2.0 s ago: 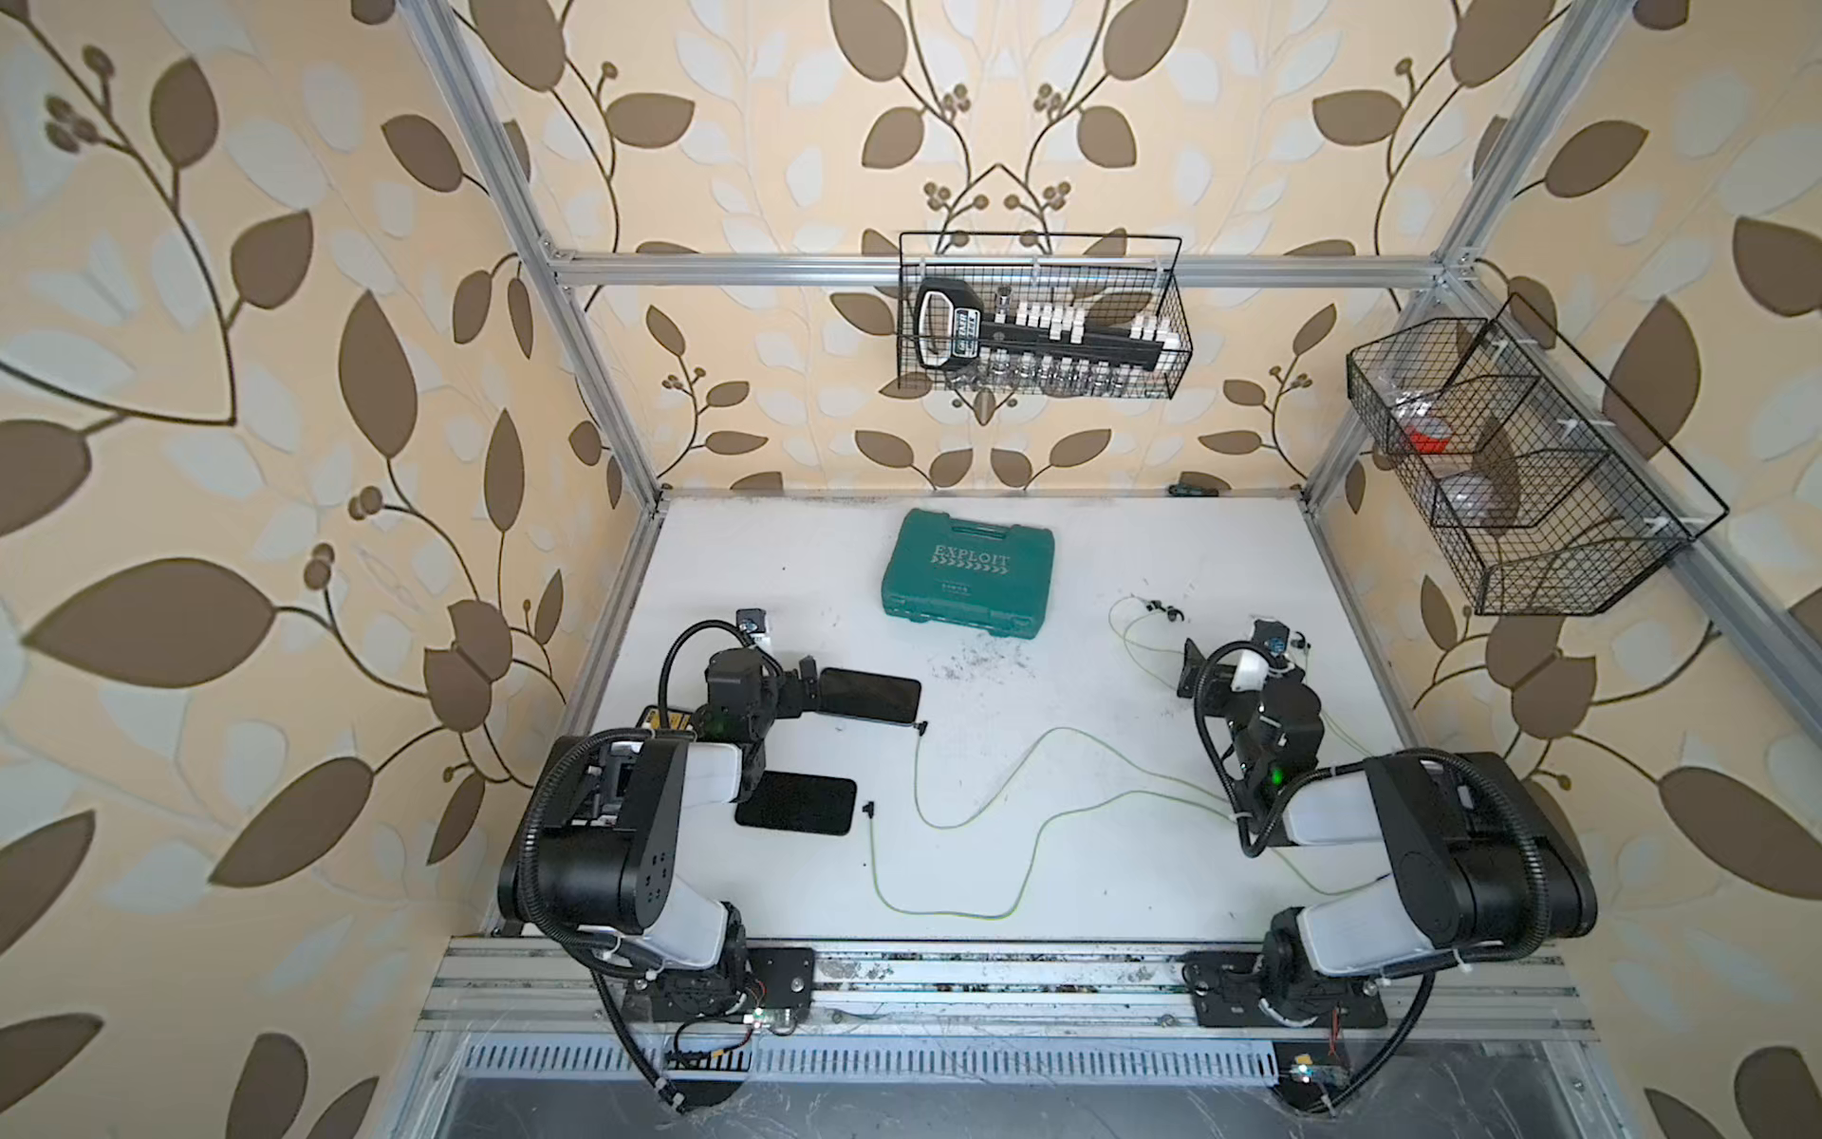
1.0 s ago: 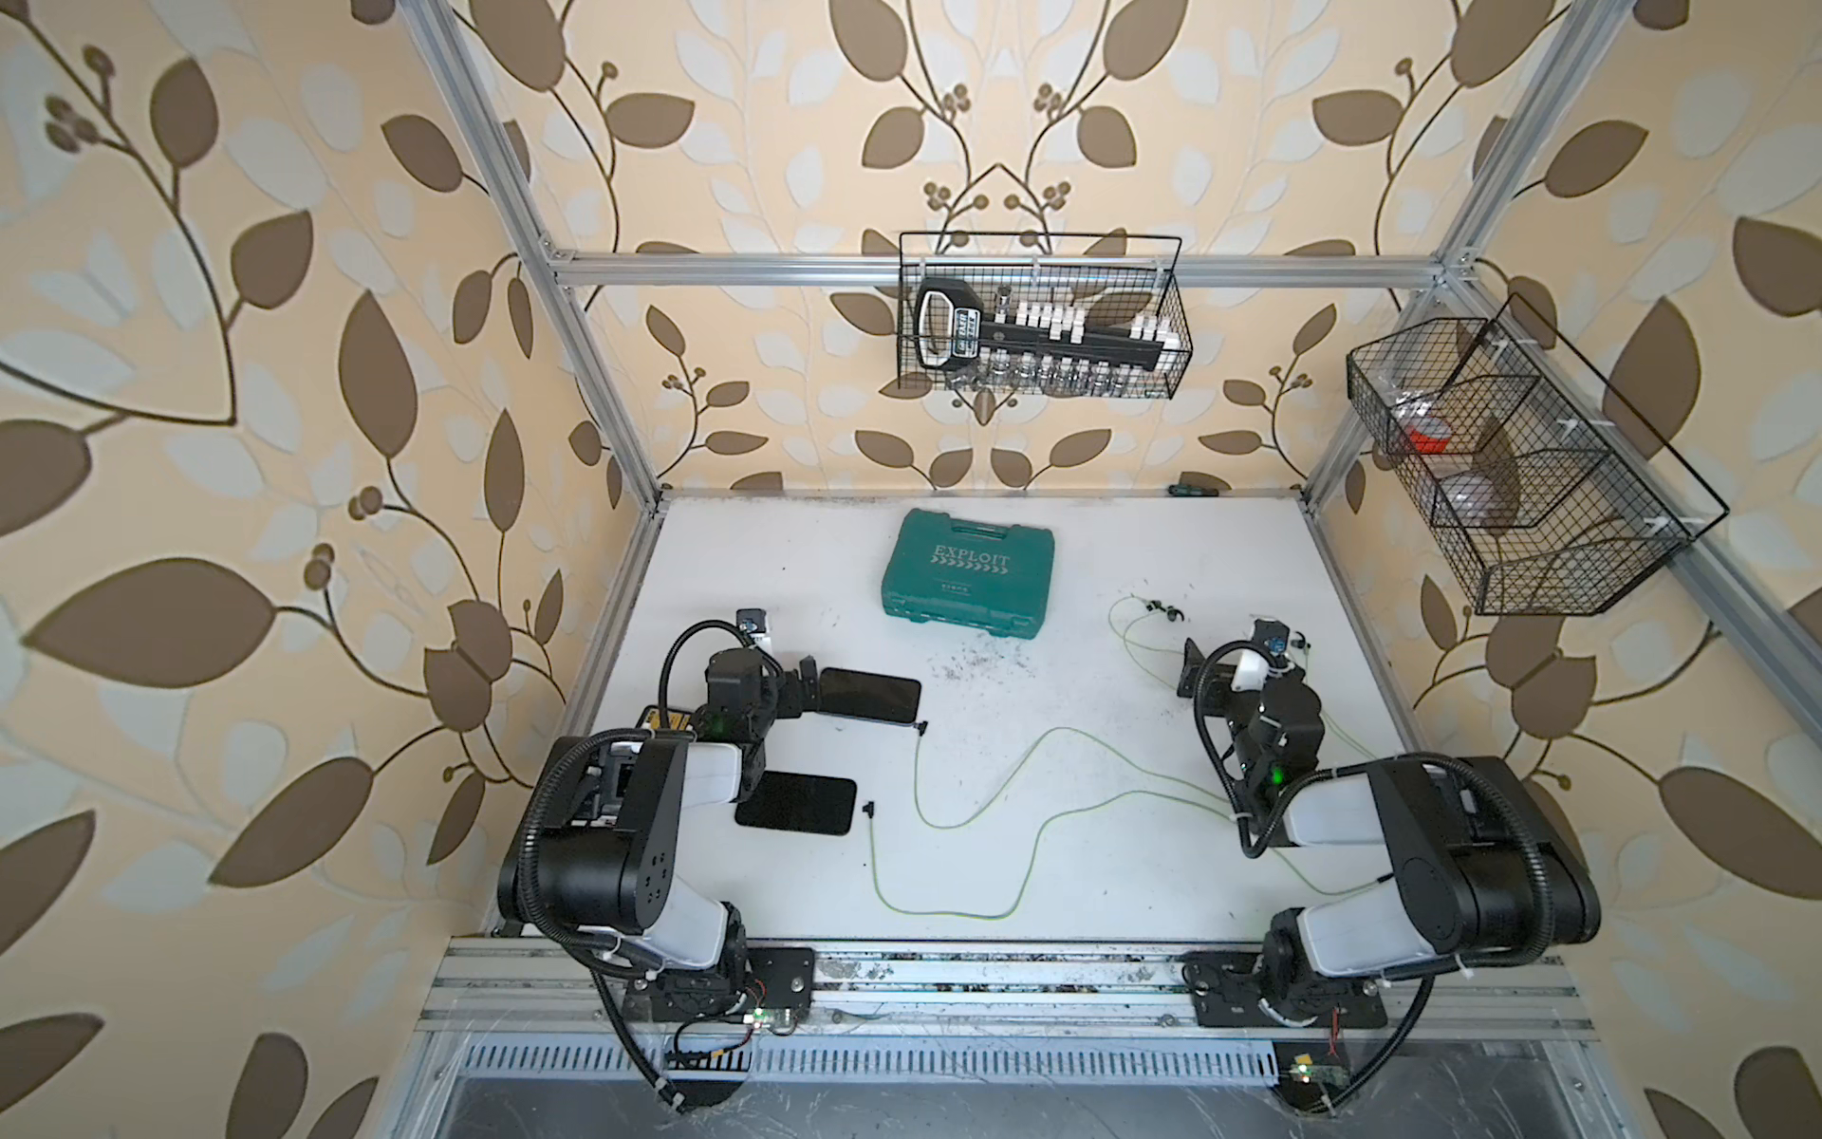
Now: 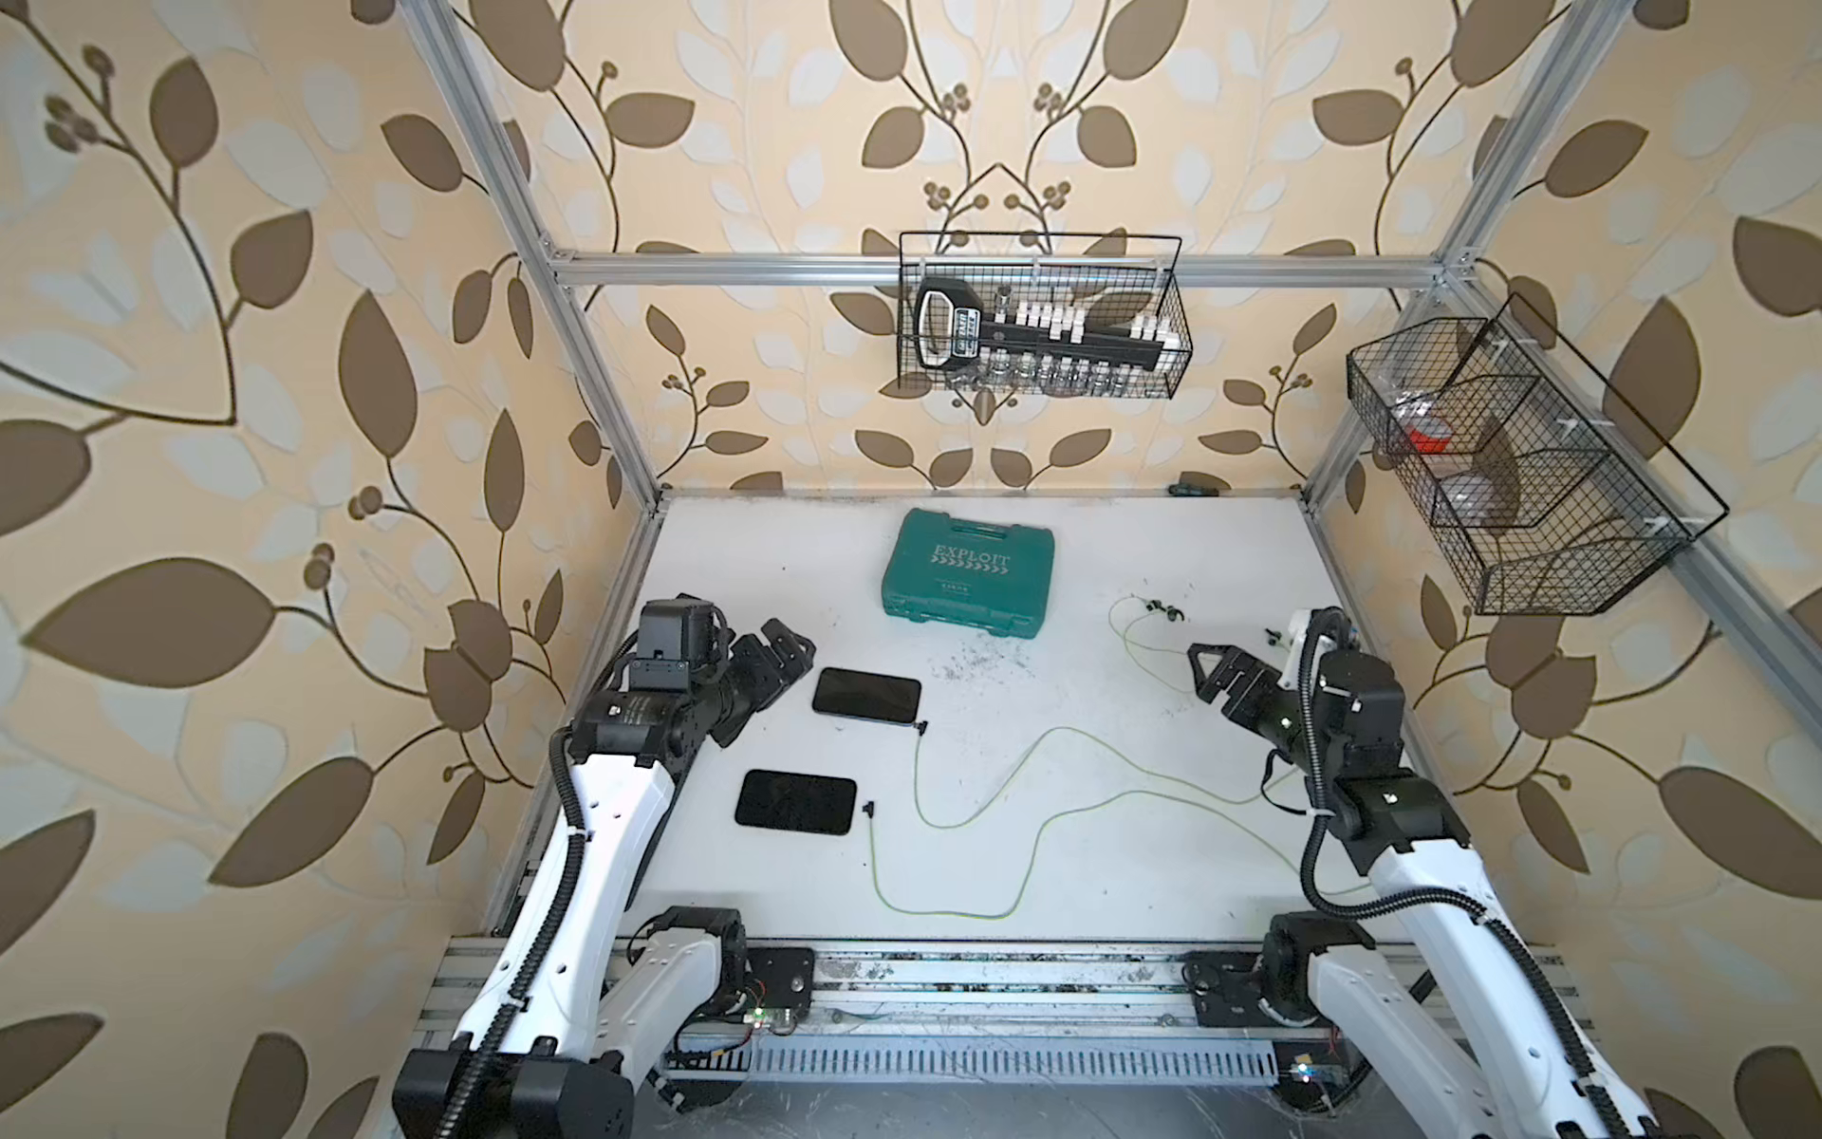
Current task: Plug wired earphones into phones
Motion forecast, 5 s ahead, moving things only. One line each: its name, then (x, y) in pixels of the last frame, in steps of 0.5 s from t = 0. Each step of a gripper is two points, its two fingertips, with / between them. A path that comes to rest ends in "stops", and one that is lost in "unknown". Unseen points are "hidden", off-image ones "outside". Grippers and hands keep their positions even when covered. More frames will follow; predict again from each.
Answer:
robot's left gripper: (757, 697)/(811, 647) (757, 735)/(814, 684) (758, 751)/(812, 696) (758, 753)/(812, 697) (757, 753)/(811, 698) (757, 754)/(812, 698) (742, 762)/(798, 706) (765, 766)/(807, 707) (825, 757)/(857, 691) (853, 737)/(880, 676) (852, 720)/(877, 662)
robot's right gripper: (1192, 650)/(1247, 680) (973, 746)/(1011, 749) (920, 749)/(946, 753) (925, 738)/(939, 743) (921, 724)/(930, 728) (921, 726)/(925, 728) (925, 726)/(928, 726) (989, 720)/(992, 720) (1000, 702)/(1002, 701) (1001, 719)/(1003, 718) (1001, 719)/(1003, 718)

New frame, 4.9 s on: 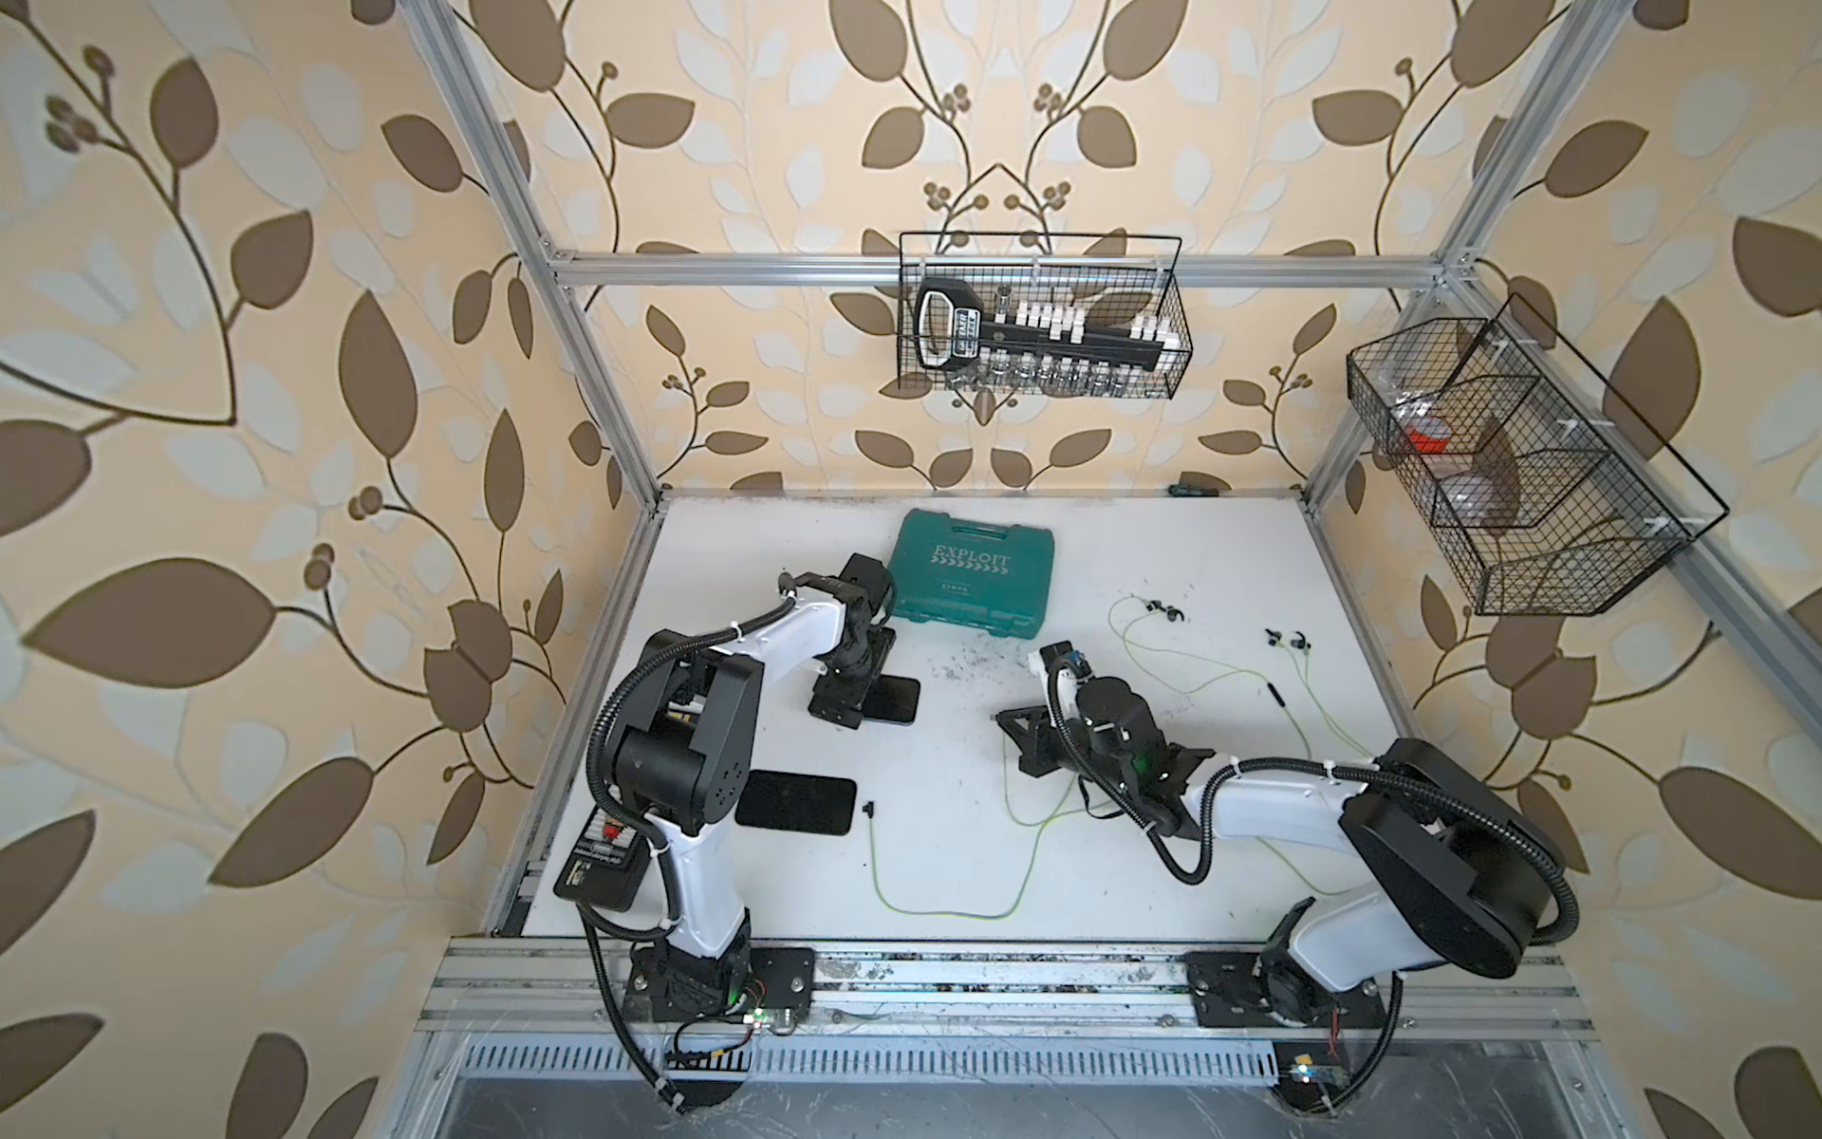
black smartphone: (865, 695) (865, 695) (868, 700) (885, 710) (894, 710) (902, 708) (909, 707) stops
robot's left gripper: (849, 723)/(875, 663) (852, 726)/(874, 674) (859, 721)/(875, 680) (876, 734)/(889, 689) (893, 727)/(900, 678) (903, 732)/(906, 679) (906, 729)/(909, 676) stops

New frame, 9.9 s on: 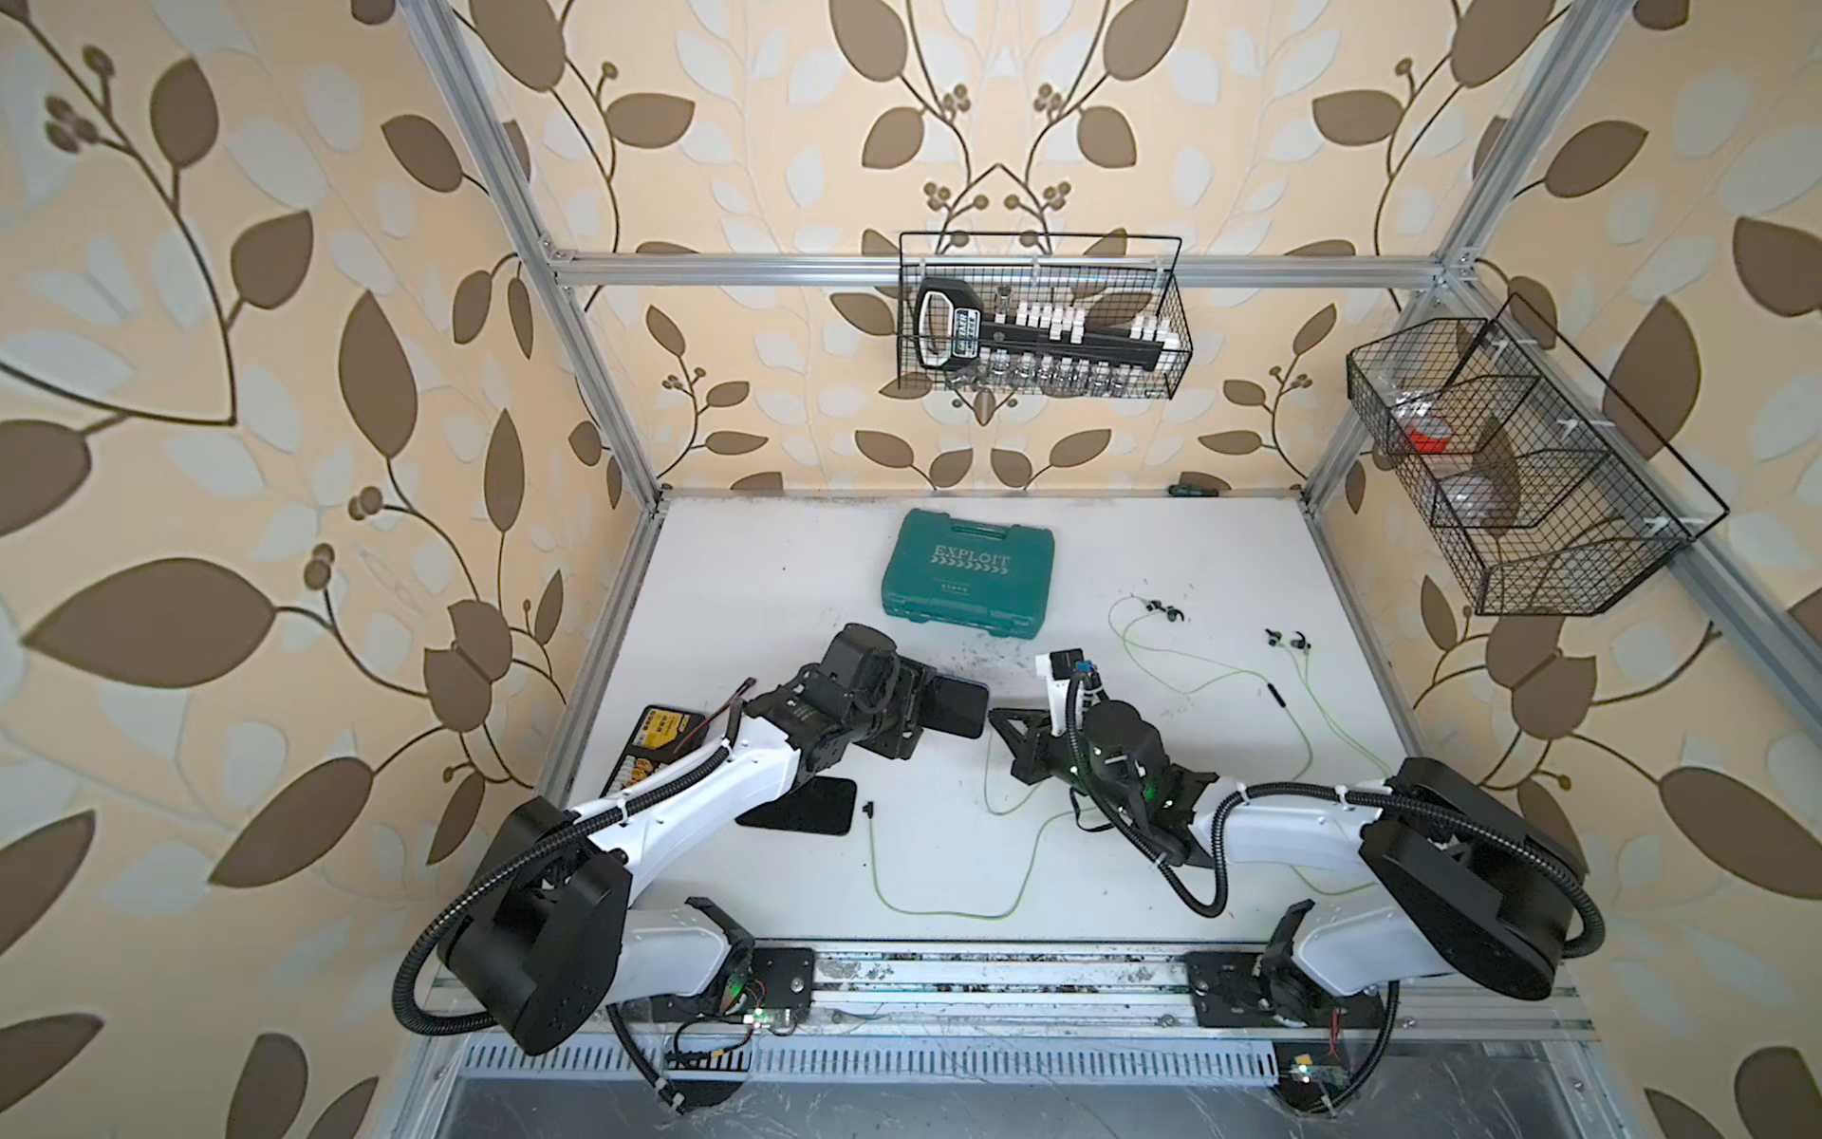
black smartphone: (931, 700) (914, 689) (904, 681) stops
robot's left gripper: (923, 723)/(934, 673) (904, 707)/(916, 658) (887, 712)/(891, 665) (888, 704)/(891, 640) (807, 678)/(841, 609) (730, 800)/(785, 732) (730, 824)/(784, 755) (735, 833)/(788, 763) (740, 832)/(792, 762) (742, 837)/(794, 768) (789, 846)/(828, 775)
robot's right gripper: (991, 717)/(994, 716) (989, 712)/(1015, 703) (1005, 704)/(1032, 696) (1007, 706)/(1034, 699) (990, 729)/(1016, 721) (905, 851)/(928, 843) (878, 838)/(895, 837) (867, 809)/(880, 809) (867, 808)/(873, 808) (870, 807)/(873, 807) (907, 819)/(909, 819)

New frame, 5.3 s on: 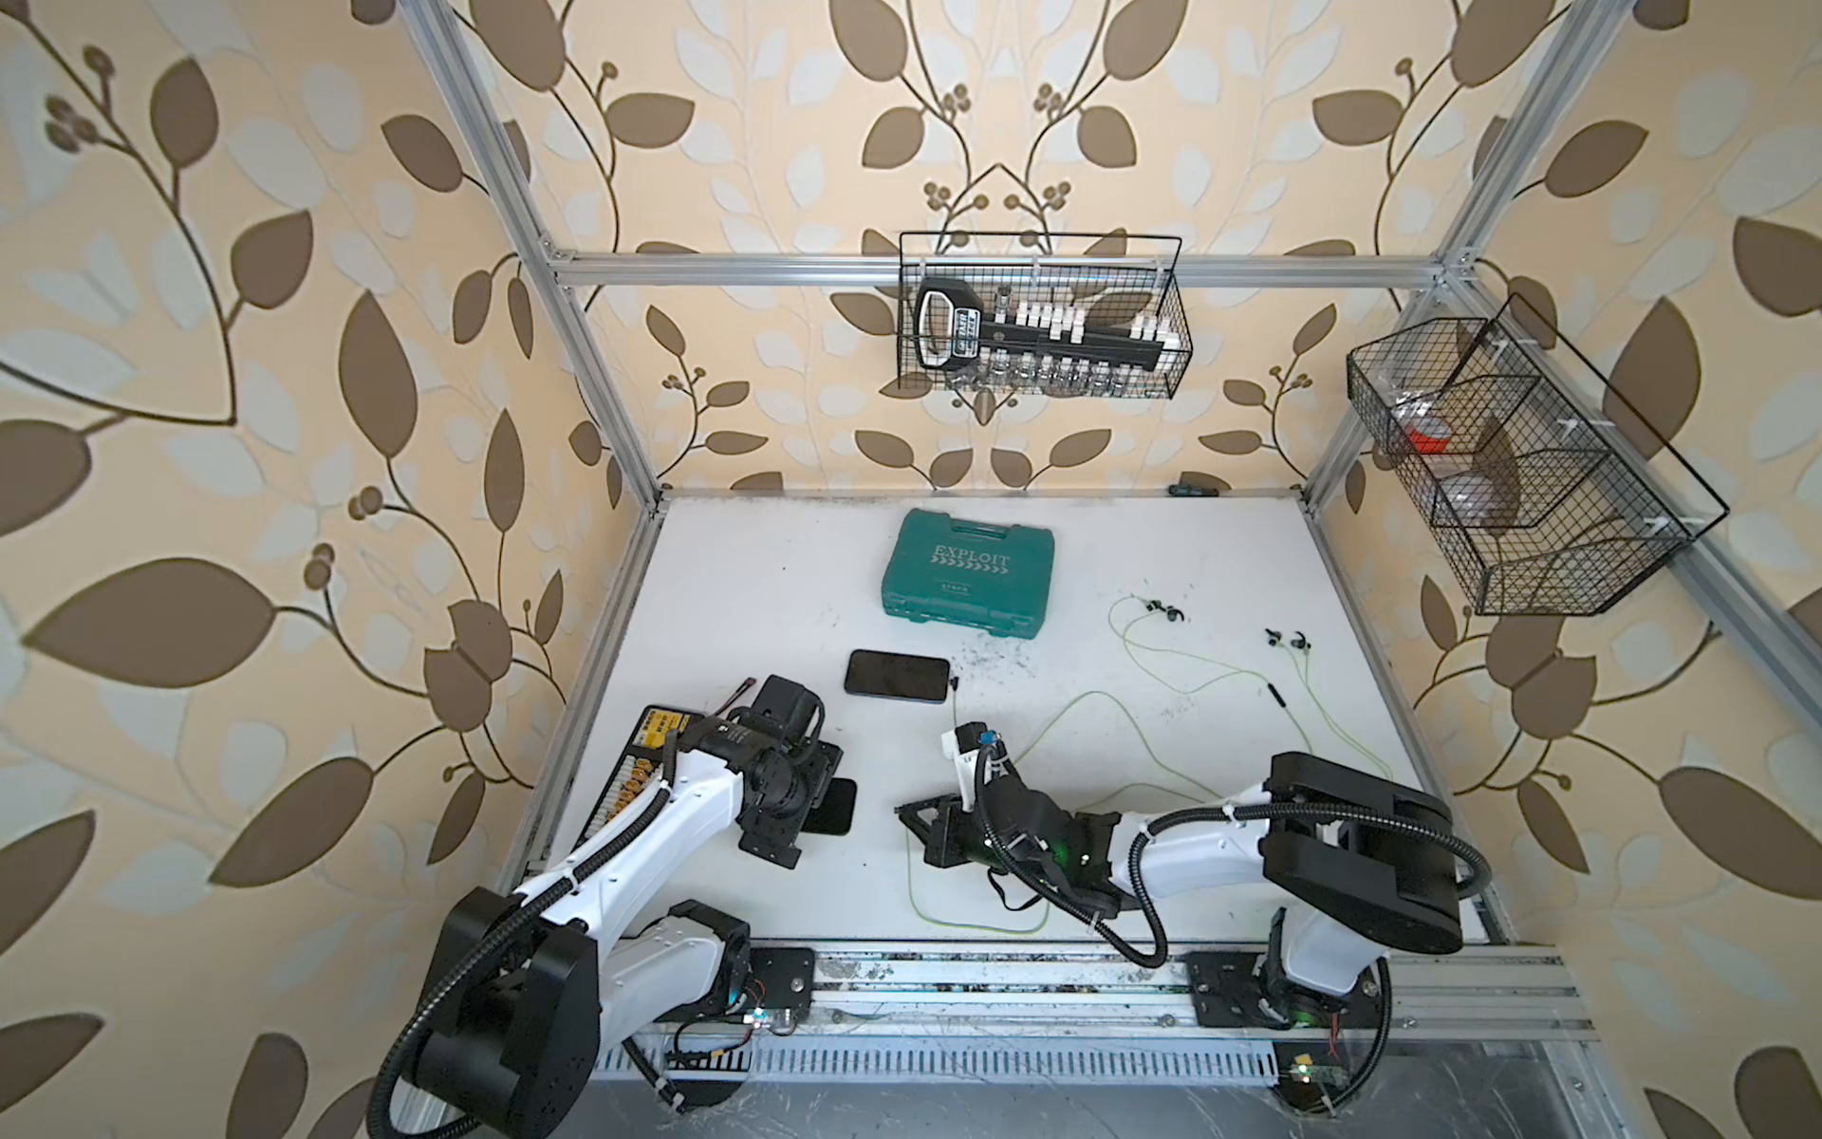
black smartphone: (797, 800) (797, 800) (797, 800) (798, 796) (809, 794) (823, 794) (826, 797) (826, 797) (826, 837) stops
robot's left gripper: (797, 848)/(828, 775) (808, 846)/(837, 778) (813, 836)/(839, 772) (820, 827)/(839, 775) (828, 828)/(846, 778) (844, 823)/(858, 769) (849, 828)/(854, 771) (849, 826)/(850, 769) (848, 829)/(849, 768) (808, 866)/(830, 789) (806, 865)/(830, 791)

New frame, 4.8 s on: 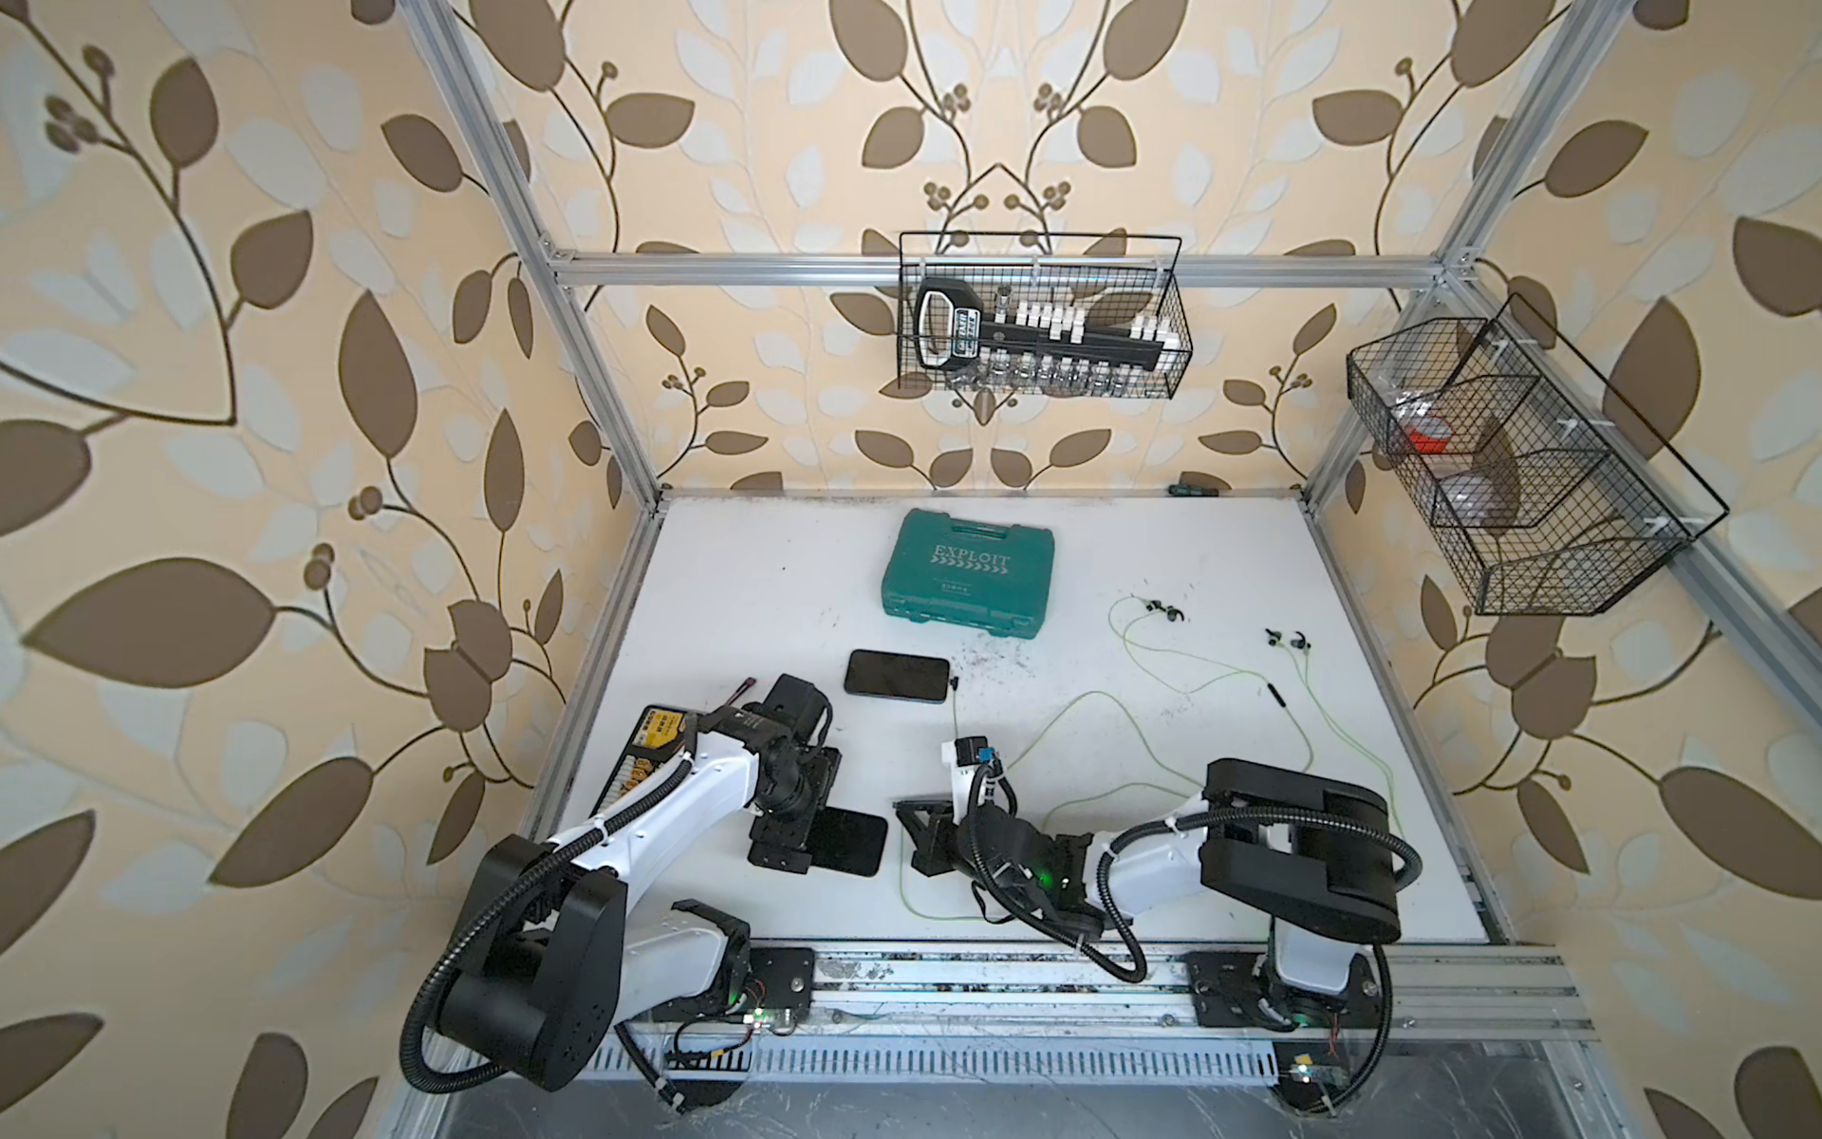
black smartphone: (826, 837) (826, 837) (840, 826) (840, 816) (840, 807) (840, 802) stops
robot's left gripper: (804, 864)/(827, 788) (811, 868)/(835, 795) (832, 854)/(848, 801) (835, 851)/(850, 798) (839, 835)/(848, 779) (841, 832)/(845, 775) stops

